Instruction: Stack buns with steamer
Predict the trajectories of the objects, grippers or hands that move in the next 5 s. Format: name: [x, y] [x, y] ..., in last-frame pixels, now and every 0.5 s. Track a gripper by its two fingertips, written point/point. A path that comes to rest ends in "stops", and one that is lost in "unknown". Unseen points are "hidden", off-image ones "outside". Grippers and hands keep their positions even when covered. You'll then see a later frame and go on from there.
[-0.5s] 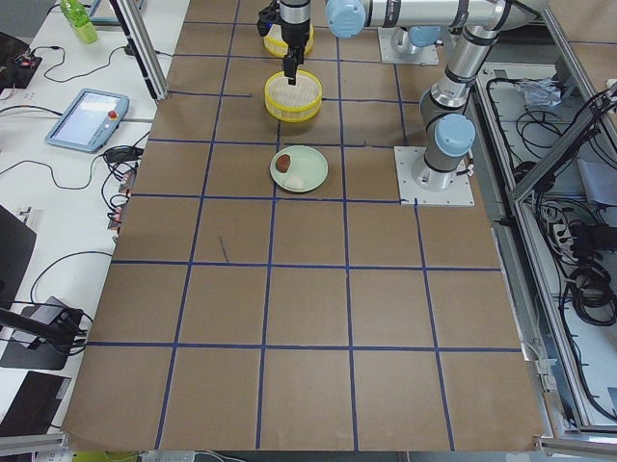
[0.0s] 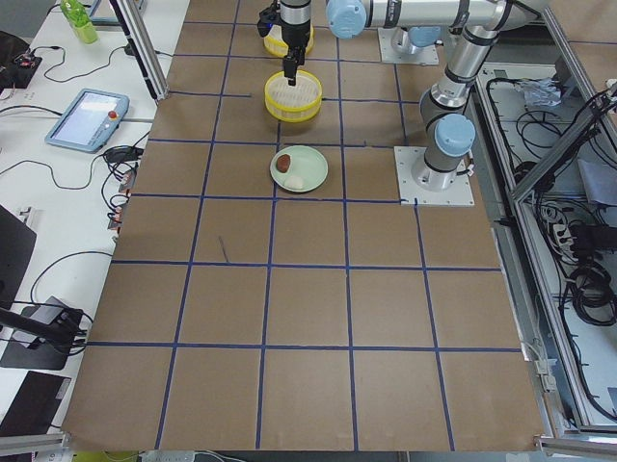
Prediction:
white bun: [294, 182] [294, 182] [294, 182] [294, 182] [292, 178] [288, 170] [289, 146] [293, 107] [295, 96] hidden hidden
left gripper: [292, 86]/[291, 80] [288, 120]/[288, 114] [284, 155]/[284, 147] [285, 177]/[287, 169] [288, 179]/[290, 172] [289, 170]/[287, 164] [290, 146]/[288, 140] [292, 109]/[292, 103] [294, 98]/[294, 92] [292, 114]/[293, 107] [287, 138]/[289, 132]

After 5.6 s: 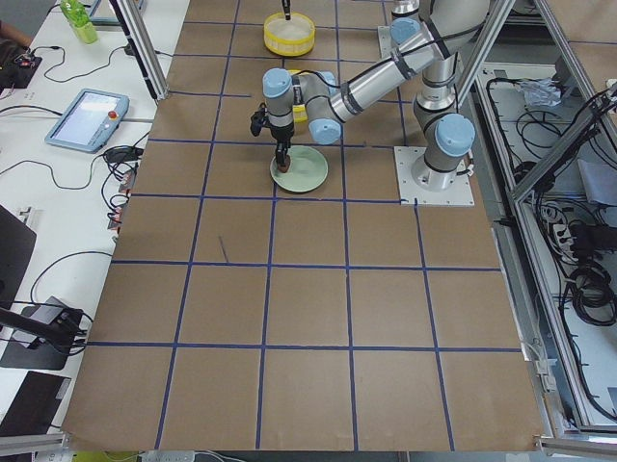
brown bun: [282, 163] [281, 163] [280, 160] [280, 131] [280, 104] [281, 91] [282, 78] [286, 75] [291, 75] [296, 76] [298, 71]
yellow steamer tier: [289, 35] [287, 44] [285, 54] [289, 68] [293, 80] stops
left gripper: [281, 167]/[284, 161] [280, 166]/[282, 159] [280, 162]/[281, 155] [280, 133]/[281, 126] [280, 106]/[281, 100] [281, 93]/[282, 87] [282, 80]/[284, 74] [284, 77]/[286, 71] [287, 79]/[289, 73] [289, 81]/[292, 74] [279, 86]/[279, 79]
right gripper: [288, 20]/[287, 15] [285, 29]/[285, 24] [282, 38]/[282, 32] outside outside outside outside outside outside outside outside

